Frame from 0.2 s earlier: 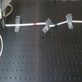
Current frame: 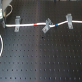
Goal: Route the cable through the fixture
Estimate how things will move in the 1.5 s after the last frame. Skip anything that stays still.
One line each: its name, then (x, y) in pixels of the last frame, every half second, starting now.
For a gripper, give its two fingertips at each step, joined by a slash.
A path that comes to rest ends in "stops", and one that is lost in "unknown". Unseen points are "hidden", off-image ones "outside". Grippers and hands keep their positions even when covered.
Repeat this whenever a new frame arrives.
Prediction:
white cable with colored bands: (44, 24) (46, 24) (47, 24) (47, 24)
robot gripper: (4, 28)/(6, 25) (8, 23)/(9, 20) (11, 19)/(12, 17) (12, 18)/(13, 16)

